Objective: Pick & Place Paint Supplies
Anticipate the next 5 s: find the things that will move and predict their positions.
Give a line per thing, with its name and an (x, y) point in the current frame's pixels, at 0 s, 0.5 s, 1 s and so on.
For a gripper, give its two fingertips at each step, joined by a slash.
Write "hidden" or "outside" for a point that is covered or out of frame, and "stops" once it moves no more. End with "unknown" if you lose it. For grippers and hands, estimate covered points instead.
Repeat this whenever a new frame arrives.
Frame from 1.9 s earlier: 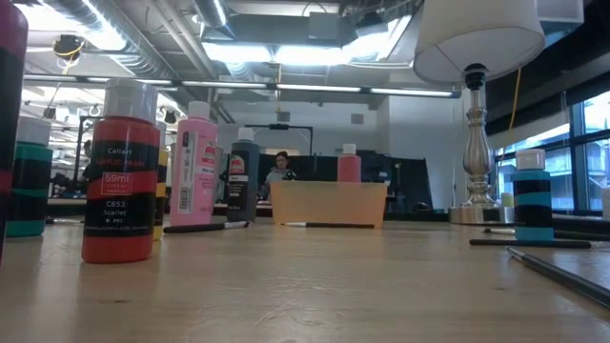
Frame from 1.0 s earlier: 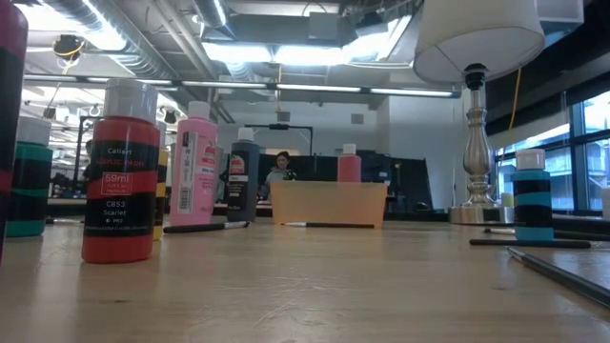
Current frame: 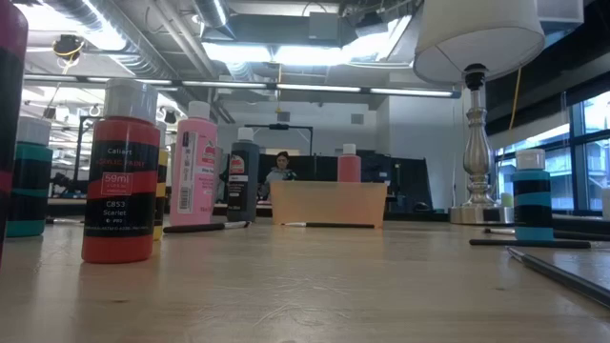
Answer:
robot's left gripper: outside outside outside outside outside (188, 10)/(187, 8) (192, 51)/(192, 49) (193, 85)/(193, 84) (206, 113)/(207, 112) (210, 120)/(210, 119) (211, 129)/(212, 127)

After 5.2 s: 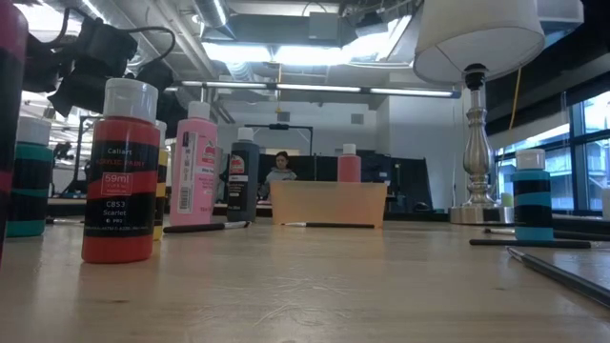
robot's left gripper: (211, 129)/(212, 128) (211, 129)/(212, 127) (212, 128)/(212, 126) (213, 89)/(213, 86) (202, 41)/(199, 35) (203, 39)/(196, 22) outside outside outside outside (182, 24)/(169, 4)

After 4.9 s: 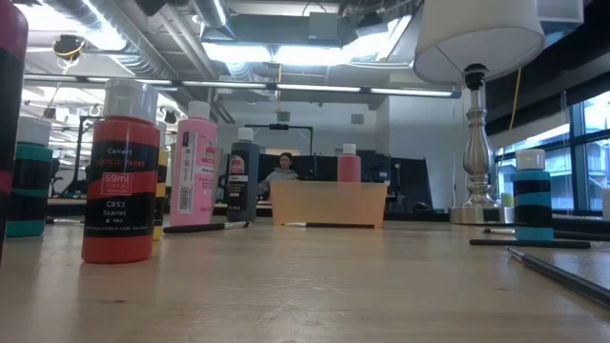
robot's left gripper: (185, 3)/outside (180, 63)/(166, 56) (190, 100)/(182, 96) (198, 98)/(190, 93) (211, 105)/(205, 101) (201, 105)/(195, 100) (199, 104)/(193, 99) (202, 96)/(197, 90) (198, 90)/(188, 81) (199, 77)/(182, 62) (195, 87)/(184, 79)

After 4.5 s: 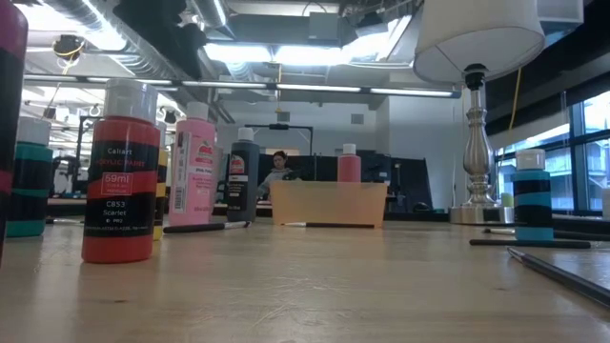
light pink paint bottle: (193, 167) (193, 167) (193, 167) (193, 167) (193, 167) (192, 167) (185, 166) (182, 136) (208, 66) (249, 43) (283, 64)
robot's left gripper: (199, 77)/(182, 62) (195, 87)/(184, 79) (203, 99)/(197, 95) (204, 104)/(197, 97) (207, 118)/(200, 113) (205, 119)/(200, 114) (200, 123)/(197, 120) (187, 97)/(183, 92) (209, 17)/(208, 11) outside (283, 23)/(287, 19)

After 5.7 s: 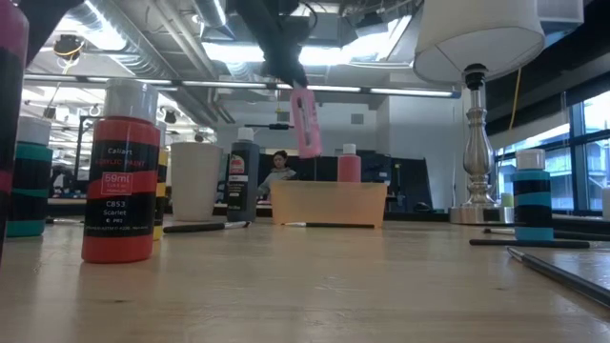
light pink paint bottle: (306, 119) (313, 138) (317, 153) (318, 168) (318, 179) stops
robot's left gripper: (302, 87)/(306, 83) (313, 107)/(317, 104) (314, 115)/(318, 112) (316, 135)/(320, 133) (322, 141)/(325, 140) (320, 145)/(323, 145) (320, 145)/(324, 144) (324, 143)/(328, 142) (323, 143)/(328, 142) (324, 138)/(329, 136) (323, 109)/(329, 106)

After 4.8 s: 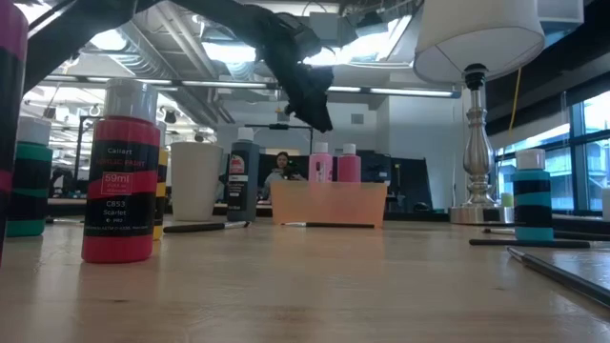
robot's left gripper: (326, 126)/(331, 124) (314, 68)/(319, 64) outside outside outside outside (88, 112)/(69, 111) (98, 139)/(79, 135) (96, 166)/(85, 164) (92, 191)/(79, 191) (89, 207)/(75, 207)

